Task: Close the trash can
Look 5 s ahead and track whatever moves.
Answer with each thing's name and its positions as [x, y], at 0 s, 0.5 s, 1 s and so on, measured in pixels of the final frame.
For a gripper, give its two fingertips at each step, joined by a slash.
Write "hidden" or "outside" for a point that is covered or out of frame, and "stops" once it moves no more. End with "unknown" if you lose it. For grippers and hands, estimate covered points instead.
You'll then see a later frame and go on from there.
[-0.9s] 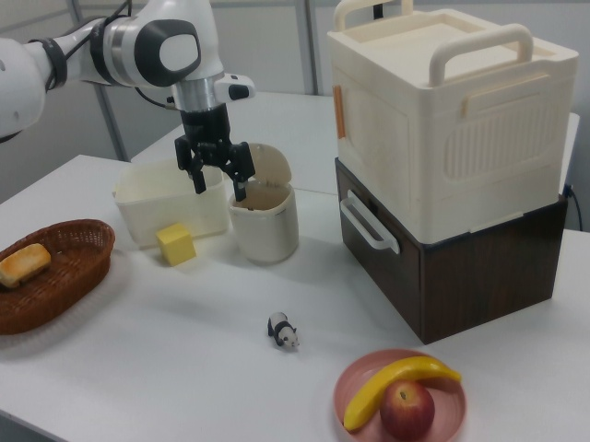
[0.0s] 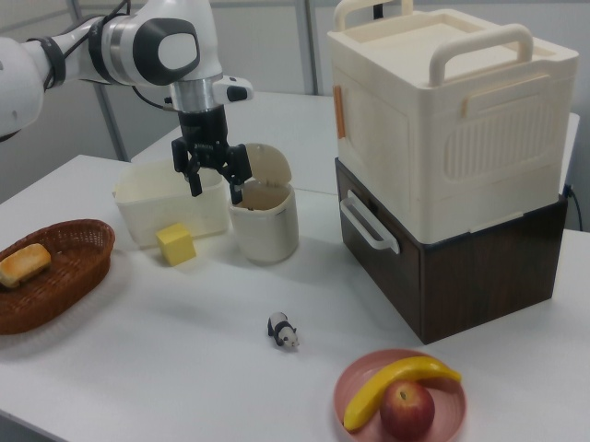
black robot gripper: [196, 194]/[237, 202] [200, 196]/[240, 204] [203, 197]/[244, 206] [207, 196]/[248, 204] [216, 185]/[253, 193] [245, 148]/[261, 156] [253, 133]/[263, 140] [252, 142]/[262, 148] [250, 162]/[261, 168] [245, 177]/[257, 182] [239, 187]/[252, 192]

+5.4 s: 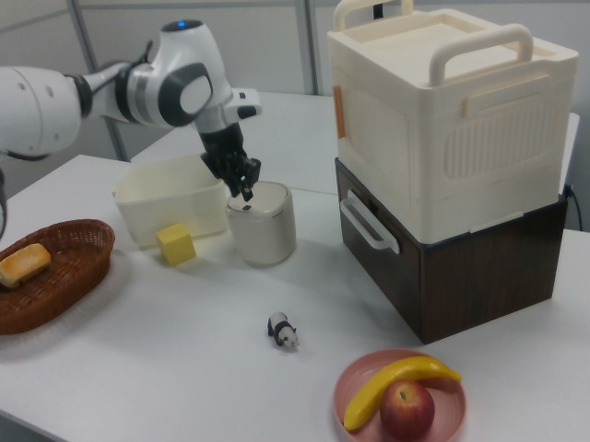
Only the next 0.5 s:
black robot gripper: [235, 195]/[248, 200] [201, 186]/[229, 195]

